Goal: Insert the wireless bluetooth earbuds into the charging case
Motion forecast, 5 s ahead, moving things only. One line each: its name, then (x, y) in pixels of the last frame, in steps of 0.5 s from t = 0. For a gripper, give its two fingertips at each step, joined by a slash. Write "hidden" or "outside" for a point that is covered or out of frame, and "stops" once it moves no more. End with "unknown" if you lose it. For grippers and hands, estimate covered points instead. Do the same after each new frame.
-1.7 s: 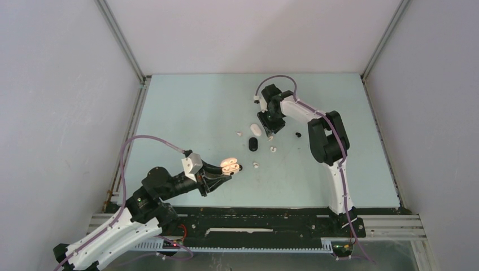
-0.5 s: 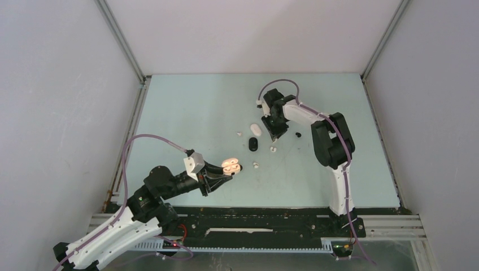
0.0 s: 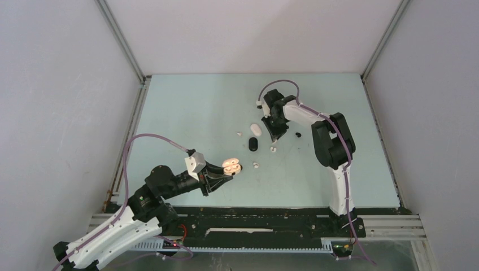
pale pink charging case: (232, 166) (233, 166) (233, 166) (233, 165) (231, 158) (231, 152) (231, 152) (230, 154) stops
pale pink earbud: (274, 141) hidden hidden hidden (264, 146) (245, 159) (239, 153) (236, 154) (234, 155) stops
robot's left gripper: (232, 172)/(233, 176) (232, 173)/(234, 176) (234, 173)/(235, 176) (233, 172)/(235, 175) (231, 163)/(232, 167) (234, 158)/(235, 162) (232, 158)/(234, 161) stops
robot's right gripper: (274, 140)/(276, 139) (274, 131)/(275, 129) (279, 117)/(281, 114) (280, 107)/(281, 104) (254, 155)/(255, 153) (244, 157)/(244, 155) (238, 153)/(239, 150) (235, 156)/(235, 153) stops

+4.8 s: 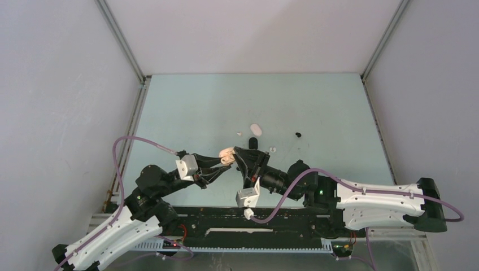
robot's right gripper: (233, 152)/(233, 149) (232, 154)/(232, 152) (232, 155)/(233, 152) (231, 154)/(232, 152) (231, 155)/(231, 152) (231, 157)/(231, 151) (230, 154)/(230, 151) (229, 155)/(229, 151) (227, 155)/(227, 151) (225, 157)/(225, 150) (225, 157)/(226, 140)

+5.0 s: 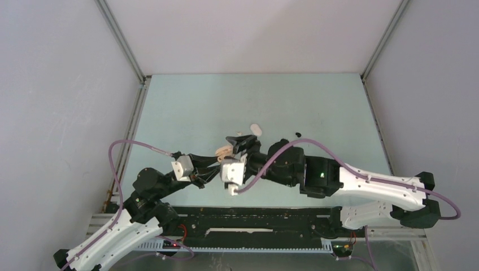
pale pink earbud: (239, 134) (239, 134) (239, 134) (239, 134) (239, 134) hidden hidden hidden (243, 146) stops
robot's right gripper: (225, 155)/(226, 137) (267, 103)/(278, 88) (285, 117)/(294, 107) (254, 136)/(258, 130) (236, 128)/(238, 121) (239, 134)/(241, 129) (238, 135)/(239, 132) (239, 139)/(240, 138) (254, 152)/(254, 152) (247, 142)/(249, 140) (242, 140)/(246, 137)

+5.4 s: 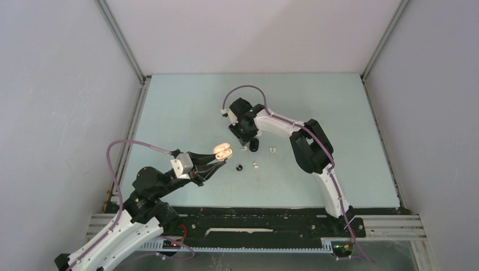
pale pink charging case: (223, 151) (223, 151) (223, 151) (223, 152) (223, 152) (224, 152) (227, 150) (227, 142) (225, 135) stops
pale pink earbud: (228, 152) (228, 152) (228, 153) (228, 153) (228, 153) (229, 153) (231, 151) (232, 143) (231, 135) hidden hidden
pale pink earbud: (245, 148) (246, 153) (248, 154) hidden hidden hidden hidden (262, 93) (243, 110) (234, 121) (225, 132)
robot's left gripper: (224, 156)/(226, 159) (224, 156)/(226, 160) (224, 156)/(226, 160) (224, 156)/(226, 160) (224, 156)/(226, 160) (225, 156)/(227, 160) (227, 156)/(229, 159) (229, 147)/(231, 150) (228, 139)/(230, 143) stops
robot's right gripper: (243, 145)/(247, 141) (245, 150)/(249, 146) (248, 153)/(252, 149) (249, 153)/(251, 151) (250, 152)/(251, 152) (254, 137)/(254, 137) (263, 109)/(263, 109) (263, 92)/(263, 91) (240, 110)/(240, 109) (225, 126)/(225, 126) (218, 135)/(218, 134)

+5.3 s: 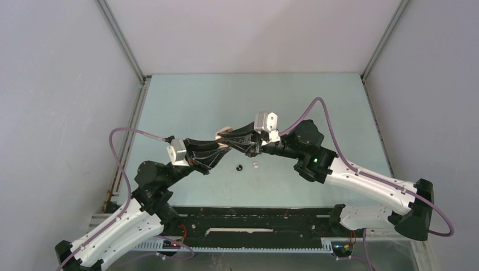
robot's right gripper: (217, 136)/(217, 136) (217, 138)/(217, 138) (217, 139)/(217, 138) (216, 140)/(216, 139) (216, 141)/(217, 138) (216, 142)/(217, 138) (216, 144)/(218, 139) (217, 145)/(218, 138) (218, 146)/(220, 136) (223, 148)/(226, 128) (225, 144)/(224, 110)

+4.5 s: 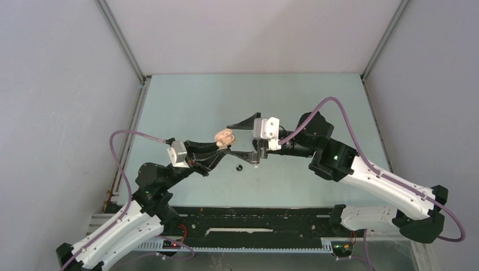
pale pink charging case: (225, 138) (228, 141) (229, 144) (229, 145) (230, 146) (230, 146) (231, 147) (232, 147) (232, 147) (235, 146) (239, 142)
robot's left gripper: (228, 144)/(230, 147) (231, 146)/(233, 150) (233, 149)/(234, 152) (233, 150)/(235, 153) (234, 150)/(235, 153) (234, 150)/(236, 154) (235, 151)/(236, 155) (235, 151)/(237, 155) (235, 152)/(237, 155) (236, 152)/(238, 155) (239, 146)/(241, 148)
robot's right gripper: (224, 150)/(226, 127) (225, 147)/(224, 114) (228, 161)/(227, 132) (226, 153)/(229, 127) (228, 153)/(231, 129) (231, 156)/(233, 132) (230, 153)/(234, 129) (232, 148)/(238, 125) (235, 156)/(236, 132) (242, 170)/(239, 141) (289, 137)/(299, 121)

